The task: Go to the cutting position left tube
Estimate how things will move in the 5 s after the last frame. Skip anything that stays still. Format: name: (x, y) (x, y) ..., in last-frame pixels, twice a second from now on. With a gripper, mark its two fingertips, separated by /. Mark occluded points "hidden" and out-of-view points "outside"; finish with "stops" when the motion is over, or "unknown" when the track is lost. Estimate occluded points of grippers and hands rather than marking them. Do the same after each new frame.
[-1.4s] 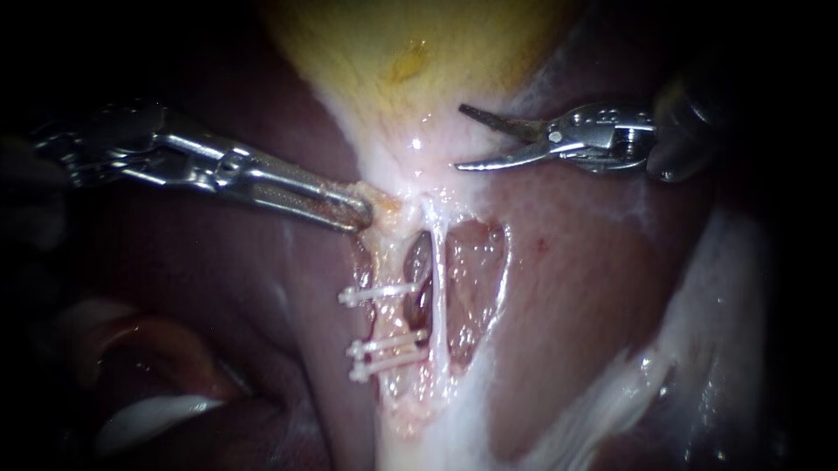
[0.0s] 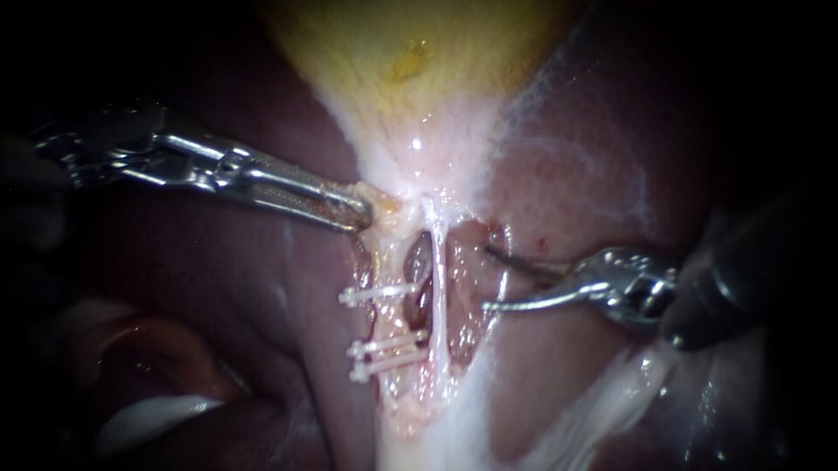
right gripper: (484, 247)/(482, 307) (443, 280)/(440, 335) (421, 292)/(419, 344) (408, 302)/(400, 349) (400, 304)/(383, 347) (402, 309)/(373, 351) (403, 312)/(367, 353) (399, 312)/(362, 351) (396, 313)/(358, 350) (392, 313)/(354, 350) (383, 317)/(346, 355)

